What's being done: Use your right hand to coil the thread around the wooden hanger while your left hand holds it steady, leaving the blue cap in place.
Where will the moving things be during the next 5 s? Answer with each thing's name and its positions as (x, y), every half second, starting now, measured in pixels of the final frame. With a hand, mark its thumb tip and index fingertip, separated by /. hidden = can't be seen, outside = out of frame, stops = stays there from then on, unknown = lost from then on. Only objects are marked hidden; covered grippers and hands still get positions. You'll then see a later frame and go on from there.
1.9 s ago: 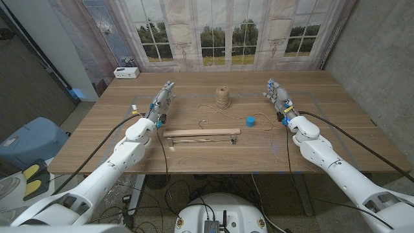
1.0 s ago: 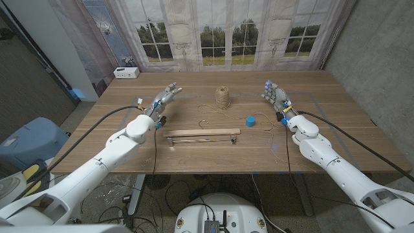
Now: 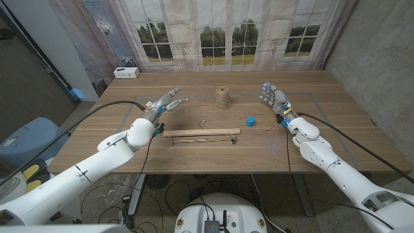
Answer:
wooden clip hanger: (202, 134) (202, 134) (202, 134) (202, 134) (202, 134) (202, 134) (202, 134) (202, 134) (201, 133) (200, 129) (198, 123)
left robot hand: (188, 99)/(180, 89) (191, 105)/(184, 93) (189, 115)/(184, 103) (186, 122)/(183, 111) (182, 123)/(179, 116) (180, 124)/(177, 122) (179, 132)/(177, 124) (179, 135)/(179, 127) (179, 135)/(182, 127) (179, 133)/(181, 125) (177, 128)/(179, 119)
right robot hand: (259, 97)/(265, 84) (259, 98)/(265, 85) (260, 100)/(266, 88) (261, 103)/(267, 90) stops

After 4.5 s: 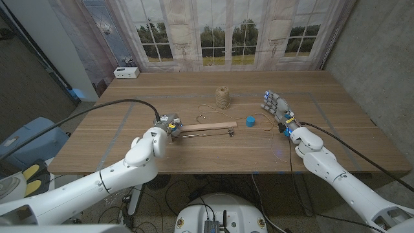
wooden clip hanger: (200, 129) (198, 123) (196, 116) (194, 111) (189, 109) (184, 106) (179, 105) (176, 105) (175, 105) stops
left robot hand: (179, 133)/(181, 125) (177, 128)/(179, 119) (175, 123)/(177, 114) (172, 118)/(175, 109) (167, 116)/(169, 107) (162, 114)/(163, 105) (157, 113)/(158, 105) (154, 114)/(155, 105) (153, 114)/(153, 106) stops
right robot hand: (261, 106)/(267, 93) (260, 105)/(266, 92) (260, 104)/(265, 91) (258, 102)/(262, 90) (250, 97)/(253, 87) (242, 92)/(244, 85) (233, 88)/(235, 83) (225, 89)/(228, 82) (218, 89)/(220, 81) (218, 92)/(219, 83) (217, 94)/(218, 86)

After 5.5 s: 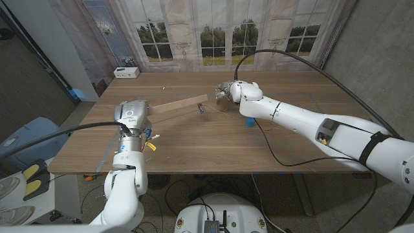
wooden clip hanger: (171, 107) (172, 105) (172, 104) (173, 102) (174, 98) (180, 96) (185, 97) (185, 97) (184, 95) (185, 87) (185, 78)
spool of brown twine: (223, 97) (222, 93) (222, 89) (222, 85) (221, 80) (219, 74) (213, 69) (209, 65) (208, 64) (216, 70) (224, 75)
left robot hand: (149, 116)/(148, 107) (150, 115)/(149, 106) (150, 113)/(150, 104) (151, 111)/(151, 102) (152, 109)/(152, 99) (156, 107)/(157, 97) (160, 107)/(161, 97) (161, 106)/(162, 97) (161, 104)/(162, 95) (163, 96)/(163, 86) (164, 87)/(164, 78)
right robot hand: (217, 96)/(217, 89) (216, 94)/(217, 85) (215, 92)/(216, 82) (215, 89)/(216, 78) (215, 84)/(217, 72) (213, 77)/(216, 66) (208, 72)/(210, 60) (205, 67)/(205, 56) (205, 64)/(204, 54) (214, 70)/(213, 60) (222, 75)/(221, 66)

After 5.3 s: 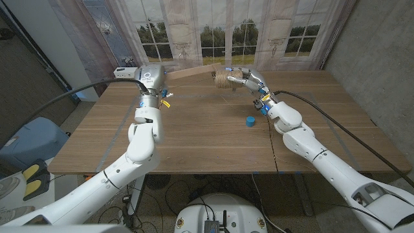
wooden clip hanger: (186, 73) (195, 64) (203, 54) (210, 53) (214, 57) (216, 64) (217, 74) (220, 84) (220, 92) (216, 98) (211, 100)
spool of brown twine: (228, 79) (232, 83) (236, 87) (242, 88) (248, 87) (254, 86) (256, 84) (254, 79) (250, 72) (244, 65) (234, 61)
left robot hand: (165, 82)/(164, 72) (172, 76)/(172, 65) (178, 71)/(179, 57) (183, 70)/(184, 57) (185, 73)/(188, 60) (185, 78)/(189, 66) (185, 85)/(191, 74) (185, 90)/(193, 82) (185, 96)/(193, 88) (184, 100)/(190, 93) (180, 103)/(186, 95)
right robot hand: (228, 78)/(226, 69) (231, 82)/(230, 74) (235, 86)/(233, 78) (240, 87)/(238, 79) (246, 85)/(246, 78) (252, 85)/(252, 78) (255, 82)/(255, 76) (253, 77)/(254, 71) (248, 70)/(249, 63) (242, 64)/(242, 56) (232, 61)/(231, 51)

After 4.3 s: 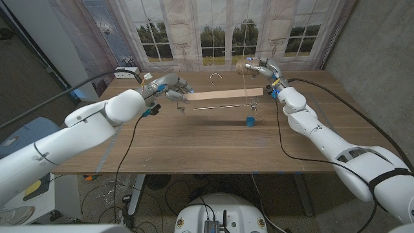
wooden clip hanger: (219, 96) (213, 99) (207, 102) (203, 100) (203, 90) (202, 80) (203, 73) (205, 67) (207, 65) (209, 67) (212, 74)
spool of brown twine: (248, 67) (238, 63) (228, 58) (222, 57) (222, 63) (221, 68) (226, 76) (232, 83) (237, 89) (242, 90) (246, 87)
left robot hand: (185, 99)/(192, 92) (182, 102)/(188, 94) (178, 104)/(184, 97) (176, 103)/(181, 95) (177, 96)/(181, 88) (178, 89)/(181, 80) (179, 84)/(181, 74) (180, 80)/(181, 69) (181, 78)/(182, 67) (182, 79)/(184, 68) (182, 84)/(187, 74)
right robot hand: (246, 65)/(246, 58) (236, 62)/(236, 53) (226, 59)/(225, 48) (220, 59)/(218, 47) (219, 66)/(217, 52) (219, 72)/(216, 57) (224, 79)/(222, 65) (230, 85)/(229, 73) (235, 89)/(235, 80) (239, 89)/(241, 81) (243, 85)/(245, 78)

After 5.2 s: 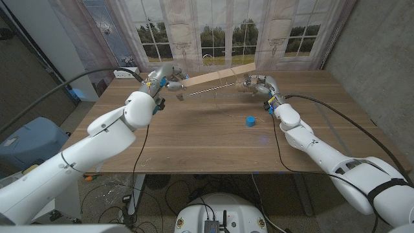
wooden clip hanger: (213, 78) (214, 86) (214, 93) (211, 101) (207, 104) (202, 106) (199, 104) (198, 100) (197, 92) (199, 85) (202, 79)
spool of brown twine: (247, 85) (247, 79) (246, 73) (242, 67) (238, 64) (235, 62) (231, 62) (232, 64) (236, 68) (241, 74) (246, 82)
left robot hand: (182, 85)/(188, 76) (182, 91)/(188, 84) (182, 97)/(189, 91) (180, 103)/(187, 97) (178, 107)/(184, 101) (176, 108)/(182, 102) (174, 107)/(180, 101) (174, 103)/(178, 97) (174, 97)/(177, 90) (176, 91)/(178, 84) (177, 86)/(179, 79)
right robot hand: (244, 83)/(246, 76) (244, 77)/(246, 70) (243, 71)/(245, 64) (239, 67)/(240, 58) (235, 65)/(237, 55) (231, 64)/(233, 53) (227, 64)/(228, 52) (227, 67)/(229, 54) (231, 71)/(233, 58) (236, 77)/(237, 64) (241, 85)/(241, 72)

